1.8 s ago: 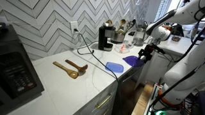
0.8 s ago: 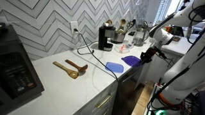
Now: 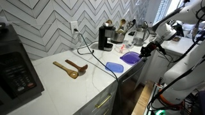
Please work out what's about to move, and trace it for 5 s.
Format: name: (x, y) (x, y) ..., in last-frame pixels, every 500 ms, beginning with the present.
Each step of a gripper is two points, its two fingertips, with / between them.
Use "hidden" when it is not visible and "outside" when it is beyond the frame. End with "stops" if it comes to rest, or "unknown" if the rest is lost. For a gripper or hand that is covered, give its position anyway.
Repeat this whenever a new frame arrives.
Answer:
purple plastic lid: (131, 58) (132, 48) (132, 42) (132, 41) (129, 41) (127, 42) (125, 42) (124, 44) stops
gripper: (140, 59)/(139, 58) (141, 49)/(140, 48) (142, 42)/(141, 41) (141, 42)/(140, 41) (137, 42)/(136, 42) (135, 43)/(134, 42) (132, 43)/(131, 42) (131, 45)/(130, 44) (131, 46)/(131, 45) (131, 47)/(130, 46) (131, 48)/(130, 47)

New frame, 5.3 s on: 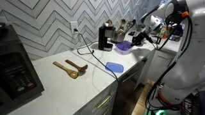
gripper: (132, 47)/(131, 46) (132, 45)/(131, 44) (132, 45)/(131, 44) (131, 47)/(130, 46) (131, 47)/(131, 46) (133, 48)/(132, 47) (134, 48)/(132, 47) (137, 49)/(132, 45) (137, 48)/(132, 43) (134, 48)/(129, 45) (133, 48)/(129, 45)

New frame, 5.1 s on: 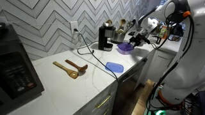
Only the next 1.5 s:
gripper: (133, 48)/(128, 45) (131, 47)/(127, 45) (129, 47)/(125, 45) (129, 46)/(125, 44)

